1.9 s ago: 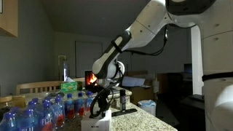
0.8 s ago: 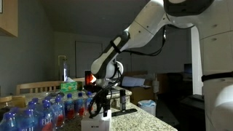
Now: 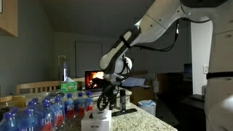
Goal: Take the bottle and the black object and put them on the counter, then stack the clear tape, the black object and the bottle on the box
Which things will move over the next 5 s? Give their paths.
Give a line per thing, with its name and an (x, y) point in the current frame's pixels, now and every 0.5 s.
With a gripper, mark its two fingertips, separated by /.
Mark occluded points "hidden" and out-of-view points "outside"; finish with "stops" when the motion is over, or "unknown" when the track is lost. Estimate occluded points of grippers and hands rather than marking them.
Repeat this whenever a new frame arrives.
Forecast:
gripper: (110, 110)/(105, 104) (125, 106)/(119, 100) (132, 104)/(125, 100) (127, 108)/(119, 104) (123, 115)/(115, 112) (122, 117)/(115, 113) (120, 114)/(114, 110) (120, 115)/(114, 111) (122, 116)/(115, 111) (121, 116)/(116, 112) (119, 115)/(116, 113)

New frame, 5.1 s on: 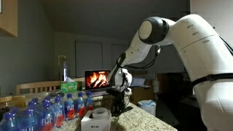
black remote control: (121, 111) (120, 111) (122, 106) (125, 97) (108, 97) (98, 109) (96, 112) (96, 111) (96, 107) (98, 109) (99, 110)
gripper: (119, 115)/(116, 113) (118, 115)/(115, 113) (122, 109)/(119, 107) (124, 100)/(121, 99) (108, 99)/(104, 98) (95, 114)/(90, 112) (94, 116)/(89, 114) (94, 115)/(90, 114) (93, 110)/(90, 109) (94, 113)/(91, 111) (97, 114)/(94, 112)

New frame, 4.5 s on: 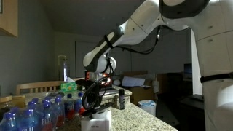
gripper: (94, 113)/(91, 111) (97, 114)/(94, 112) (97, 114)/(94, 112) (96, 113)/(93, 111) (97, 113)/(92, 110) (98, 109)/(91, 105) (110, 93)/(104, 89) (129, 83)/(123, 80) (126, 85)/(120, 82) (126, 89)/(120, 87) (128, 90)/(122, 89)

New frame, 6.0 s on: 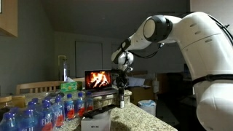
small black spray bottle: (121, 98) (121, 98) (121, 98) (122, 98) (120, 96) (113, 86) (101, 84) (100, 94) (103, 97) (102, 94) (100, 92)
gripper: (125, 90)/(119, 88) (125, 90)/(118, 87) (125, 92)/(119, 89) (123, 92)/(120, 91) (122, 91)/(118, 90) (115, 79)/(111, 78) (104, 74)/(98, 73) (101, 83)/(95, 82) (104, 87)/(99, 86) (103, 85)/(99, 83) (101, 82)/(98, 81)

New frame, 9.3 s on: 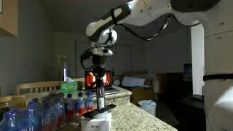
gripper: (101, 84)/(97, 83) (101, 84)/(98, 83) (101, 84)/(98, 84) (101, 85)/(98, 84) (100, 85)/(97, 84) (100, 85)/(97, 84) (101, 84)/(97, 83) (101, 84)/(96, 82) (100, 78)/(95, 77) (105, 64)/(99, 62) (109, 63)/(102, 63)

